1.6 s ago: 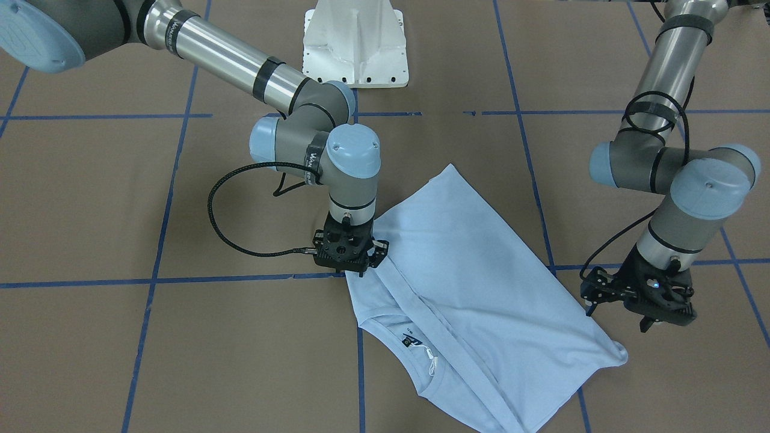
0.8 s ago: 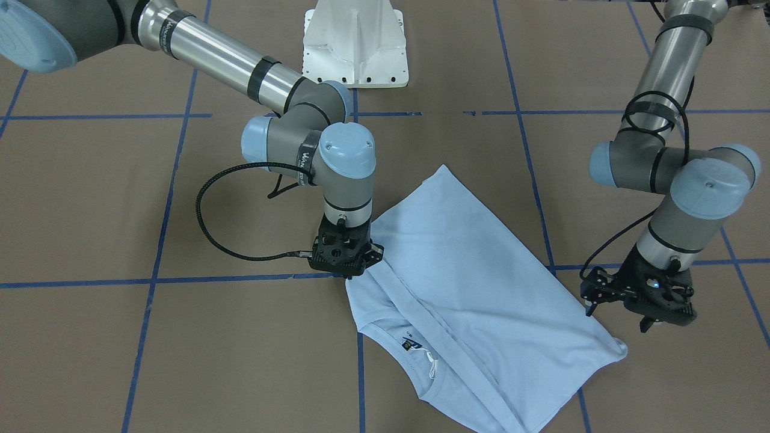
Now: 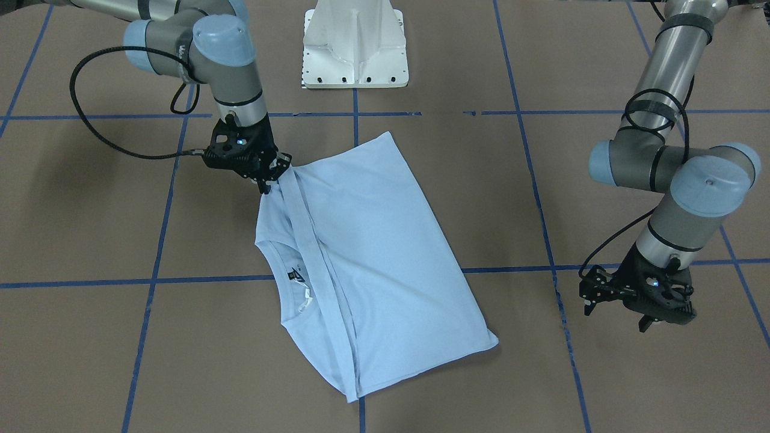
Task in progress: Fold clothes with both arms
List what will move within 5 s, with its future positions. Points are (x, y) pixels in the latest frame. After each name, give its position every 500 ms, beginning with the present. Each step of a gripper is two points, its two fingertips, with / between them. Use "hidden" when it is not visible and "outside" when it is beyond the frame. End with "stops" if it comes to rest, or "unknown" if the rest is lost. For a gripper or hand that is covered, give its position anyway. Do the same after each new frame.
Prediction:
light blue T-shirt: (365, 267) (354, 250) (343, 233) (338, 225) (338, 225) (338, 225) (338, 225) (338, 225) (337, 224) (327, 213) (327, 213)
robot's left gripper: (637, 328)/(587, 312) (638, 326)/(588, 311) (638, 326)/(588, 311) (634, 322)/(585, 307) (622, 295)/(576, 281) (620, 289)/(573, 276) stops
robot's right gripper: (267, 193)/(266, 193) (270, 146)/(269, 146) (273, 136)/(271, 136) (294, 123)/(266, 124) (303, 110)/(270, 114) (300, 110)/(278, 113) (295, 112)/(285, 114) (293, 113)/(292, 114) (268, 115)/(267, 115) (262, 105)/(259, 105) (283, 108)/(255, 111)

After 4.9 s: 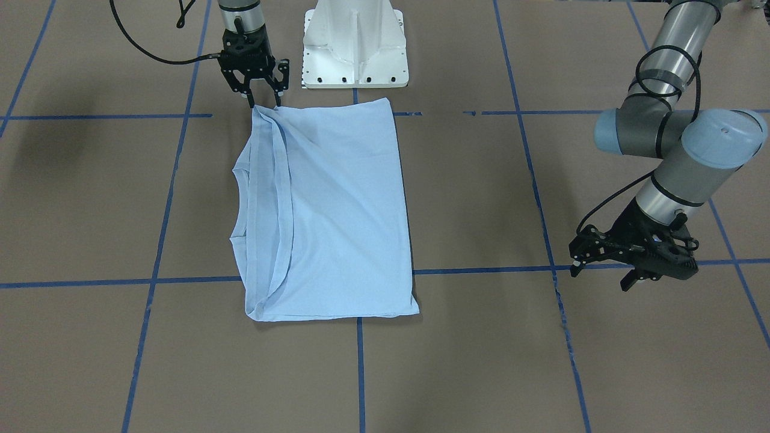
robot's left gripper: (619, 287)/(573, 274) (618, 287)/(572, 274) (618, 287)/(572, 274) (618, 287)/(571, 274) (617, 287)/(571, 273) (617, 287)/(571, 273) (617, 287)/(571, 274) (616, 285)/(570, 272) (576, 230)/(535, 218) (486, 139)/(452, 129) (423, 104)/(396, 99)
robot's right gripper: (278, 107)/(256, 108) (296, 128)/(259, 135) (287, 140)/(270, 144) (287, 138)/(272, 142) (280, 140)/(277, 140) (267, 133)/(267, 133) (241, 126)/(241, 126) (271, 127)/(245, 129) (292, 119)/(253, 126) (280, 117)/(246, 125) (276, 121)/(241, 129)

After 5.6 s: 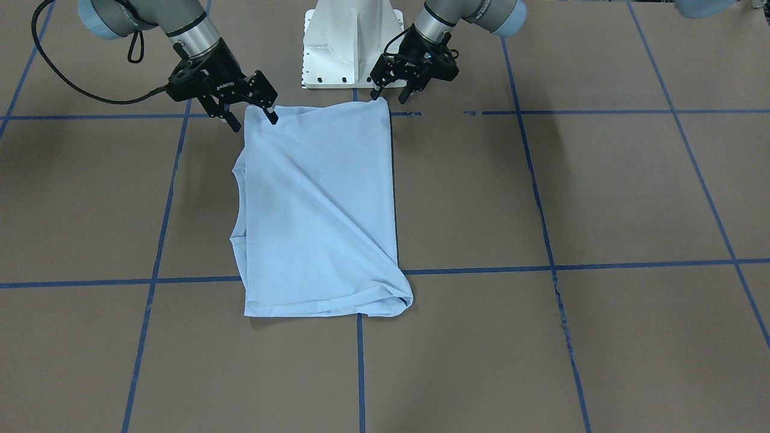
robot's left gripper: (398, 104)/(372, 100) (393, 107)/(369, 104) (391, 109)/(369, 106) (389, 108)/(367, 105) (387, 110)/(364, 107) (381, 111)/(365, 109) (372, 110)/(372, 110) stops
robot's right gripper: (275, 124)/(241, 131) (274, 126)/(240, 132) (274, 126)/(240, 132) (274, 126)/(240, 132) (274, 126)/(239, 132) (273, 126)/(239, 133) (272, 127)/(242, 124) (290, 113)/(266, 100) (292, 120)/(268, 106) (287, 130)/(264, 115) (289, 129)/(264, 113)

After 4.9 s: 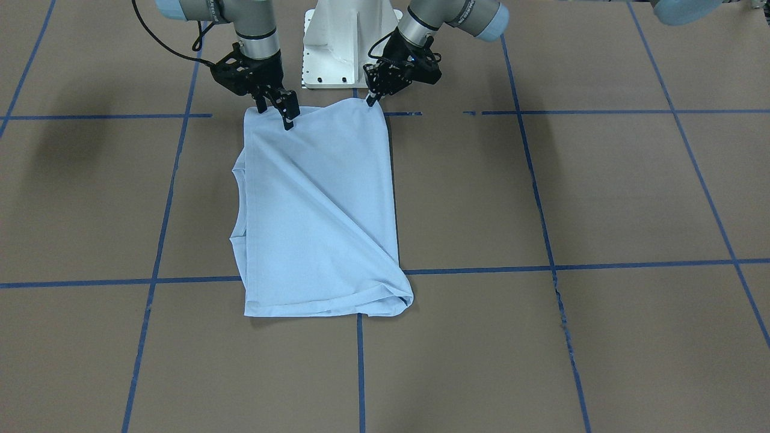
light blue T-shirt: (319, 212) (319, 212) (319, 212) (319, 212) (323, 200) (328, 190) (335, 188) (342, 187) (345, 192) (345, 201) (344, 211)
robot's left gripper: (369, 106)/(369, 106) (369, 106)/(369, 106) (369, 105)/(368, 105) (369, 105)/(368, 105) (367, 102)/(367, 102) (368, 56)/(367, 56) (384, 32)/(383, 32) (392, 81)/(391, 80) (400, 144)/(399, 144) (402, 190)/(401, 190) (405, 220)/(404, 220)
robot's right gripper: (289, 129)/(264, 113) (288, 130)/(264, 115) (286, 131)/(266, 118) (285, 130)/(276, 124) (281, 128)/(280, 127) (280, 104)/(280, 104) (286, 83)/(285, 82) (295, 116)/(294, 116) (298, 186)/(297, 185) (300, 219)/(299, 218) (299, 225)/(298, 225)

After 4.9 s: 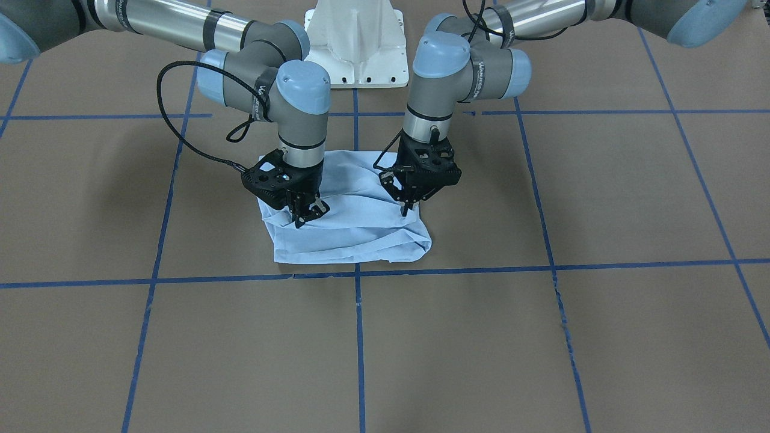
light blue T-shirt: (344, 209) (345, 217) (344, 220) (342, 223) stops
robot's left gripper: (406, 215)/(405, 215) (411, 237)/(410, 237) (412, 240)/(410, 240) (443, 236)/(409, 232) (457, 234)/(414, 227) (457, 233)/(414, 226) (456, 230)/(412, 223) (456, 228)/(412, 221) (447, 223)/(406, 219) (426, 226)/(385, 224) (428, 241)/(388, 242)
robot's right gripper: (299, 225)/(298, 224) (301, 236)/(300, 236) (294, 249)/(291, 247) (314, 242)/(280, 232) (338, 213)/(297, 208) (336, 218)/(295, 215) (317, 244)/(274, 241) (279, 304)/(230, 300) (267, 326)/(213, 322) stops

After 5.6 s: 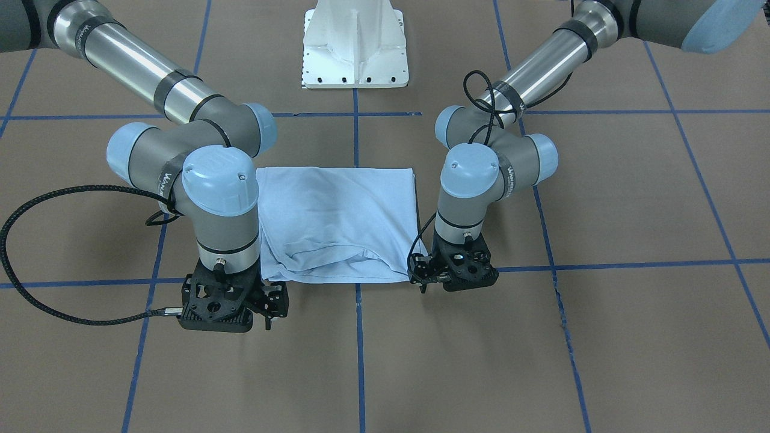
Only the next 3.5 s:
light blue T-shirt: (339, 226) (339, 226) (339, 226) (339, 226) (339, 226) (337, 229) (331, 235) (325, 242)
robot's left gripper: (465, 283)/(423, 289) (490, 302)/(445, 305) (501, 302)/(455, 301) (506, 301)/(460, 300) (507, 298)/(462, 296) stops
robot's right gripper: (267, 325)/(213, 321) (277, 315)/(225, 312) (313, 282)/(266, 278) (321, 268)/(285, 264) (312, 267)/(283, 263) (292, 271)/(291, 271) (273, 288)/(273, 288) (271, 297)/(261, 295)

